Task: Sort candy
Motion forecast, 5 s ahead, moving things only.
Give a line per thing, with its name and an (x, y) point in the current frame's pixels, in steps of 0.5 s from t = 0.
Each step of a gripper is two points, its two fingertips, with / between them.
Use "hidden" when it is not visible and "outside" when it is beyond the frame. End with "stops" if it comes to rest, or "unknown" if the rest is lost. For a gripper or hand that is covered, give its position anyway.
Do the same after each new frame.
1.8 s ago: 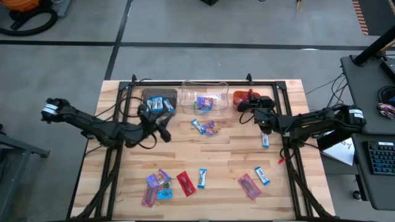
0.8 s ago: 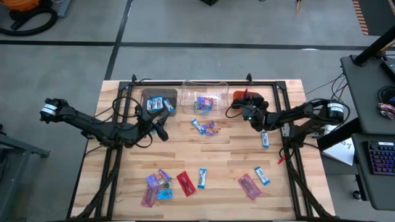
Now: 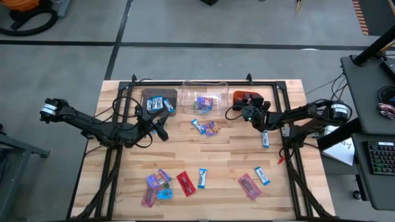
robot's left gripper: (166, 108)/(169, 112) (170, 114)/(174, 119) (174, 146)/(174, 151) (165, 156)/(166, 161) (159, 168)/(160, 173) (157, 174)/(158, 182) (155, 183)/(156, 192) (155, 180)/(156, 187) (155, 181)/(155, 181) (160, 170)/(160, 170) (159, 171)/(160, 176)
robot's right gripper: (244, 94)/(249, 94) (233, 99)/(239, 97) (225, 119)/(228, 114) (222, 124)/(224, 119) (217, 129)/(220, 123) (218, 131)/(220, 125) (218, 131)/(220, 125) (218, 131)/(220, 125) (218, 131)/(220, 125) (209, 141)/(210, 135) (205, 147)/(206, 138)

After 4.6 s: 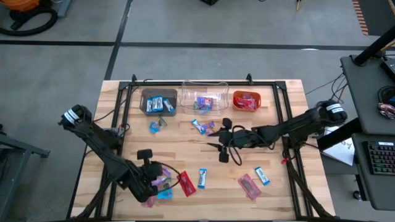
robot's left gripper: (160, 170)/(160, 170) (160, 171)/(162, 178) (162, 174)/(164, 184) (157, 171)/(160, 179) (158, 173)/(158, 174) (158, 174)/(158, 174) (160, 174)/(160, 175) (161, 172)/(161, 173) (161, 173)/(161, 173) (164, 169)/(164, 169) (157, 170)/(157, 170)
robot's right gripper: (207, 143)/(208, 136) (205, 147)/(206, 137) (205, 149)/(206, 137) (206, 150)/(207, 138) (206, 150)/(207, 138) (206, 150)/(207, 138) (206, 150)/(208, 138) (206, 150)/(208, 138) (206, 150)/(208, 138) (195, 159)/(194, 147) (176, 161)/(176, 151)

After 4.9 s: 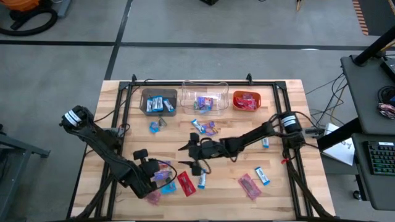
large purple candy packet: (162, 171) (162, 167) (163, 164) (163, 162) hidden (181, 165) (179, 165) (179, 165) (179, 164) (180, 161) (195, 116)
robot's left gripper: (156, 168)/(156, 168) (159, 169)/(159, 169) (160, 164)/(160, 164) (162, 165)/(162, 165) (159, 160)/(159, 160) (158, 151)/(158, 151) (163, 154)/(163, 154) (164, 154)/(164, 154) (164, 154)/(164, 154) (165, 153)/(165, 153) (165, 150)/(165, 150)
robot's right gripper: (179, 161)/(179, 150) (170, 165)/(171, 156) (168, 167)/(169, 157) (167, 164)/(167, 159) (168, 160)/(168, 160) (177, 157)/(177, 157) (185, 165)/(184, 163) (187, 167)/(183, 158) (182, 164)/(180, 157) (181, 159)/(181, 159) (199, 109)/(199, 109)

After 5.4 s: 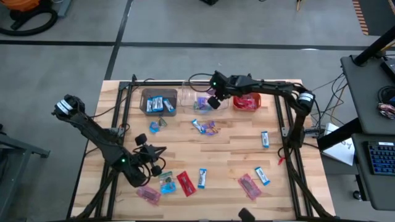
blue and white candy bar: (198, 126) (198, 126) (198, 126) (198, 126) (198, 126) (198, 127) (198, 128) (197, 129) (196, 133) (193, 146) (191, 148)
robot's left gripper: (166, 148)/(166, 148) (169, 146)/(169, 146) (166, 146)/(166, 146) (163, 139)/(163, 139) (163, 135)/(163, 135) (160, 122)/(160, 122) (161, 122)/(161, 122) (162, 124)/(162, 124) (173, 141)/(173, 141) (179, 143)/(179, 149) (184, 145)/(184, 151)
robot's right gripper: (218, 94)/(218, 94) (217, 95)/(220, 92) (210, 106)/(212, 101) (206, 129)/(207, 125) (198, 133)/(199, 131) (198, 131)/(201, 127) (196, 132)/(201, 125) (198, 130)/(198, 130) (196, 135)/(196, 134) (194, 150)/(194, 149) (193, 151)/(193, 150)

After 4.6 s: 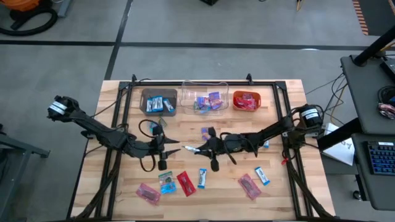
blue and white candy bar: (192, 149) (191, 148) (190, 145) (180, 128) (166, 107) (157, 107) (157, 106) hidden (155, 104) stops
robot's left gripper: (180, 143)/(180, 149) (185, 144)/(186, 151) (189, 147)/(189, 148) (178, 126)/(178, 126) (161, 100)/(162, 100) (163, 96)/(164, 98) (164, 96)/(165, 100) (170, 104)/(172, 108) (182, 127)/(183, 132) stops
robot's right gripper: (195, 150)/(195, 150) (193, 151)/(193, 150) (194, 151)/(193, 148) (201, 142)/(203, 133) (204, 141)/(207, 132) (206, 142)/(210, 133) (207, 142)/(211, 133) (217, 140)/(222, 133) (245, 140)/(254, 136) (259, 140)/(268, 137) (260, 143)/(269, 139)

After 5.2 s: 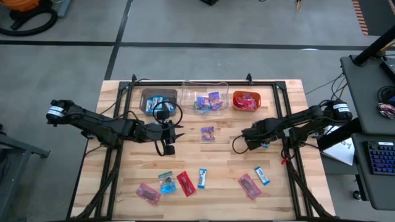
blue and white candy bar: (265, 139) hidden hidden (220, 150) (219, 155) (219, 158) (219, 158) (213, 154) (177, 117) (163, 104) (160, 105)
robot's left gripper: (183, 128)/(184, 133) (186, 133)/(187, 139) (191, 138)/(191, 143) (203, 143)/(202, 148) (213, 151)/(212, 157) (216, 154)/(215, 159) (215, 157)/(215, 157) (209, 152)/(209, 152) (178, 119)/(178, 119) (160, 95)/(161, 95) (160, 92)/(162, 95)
robot's right gripper: (260, 143)/(267, 140) (259, 141)/(260, 141) (233, 144)/(234, 143) (218, 155)/(218, 154) (219, 160)/(219, 159) (220, 161)/(219, 160) (219, 161)/(219, 159) (218, 158)/(217, 152) (217, 155)/(217, 149) (215, 151)/(216, 145) (215, 147)/(216, 141)

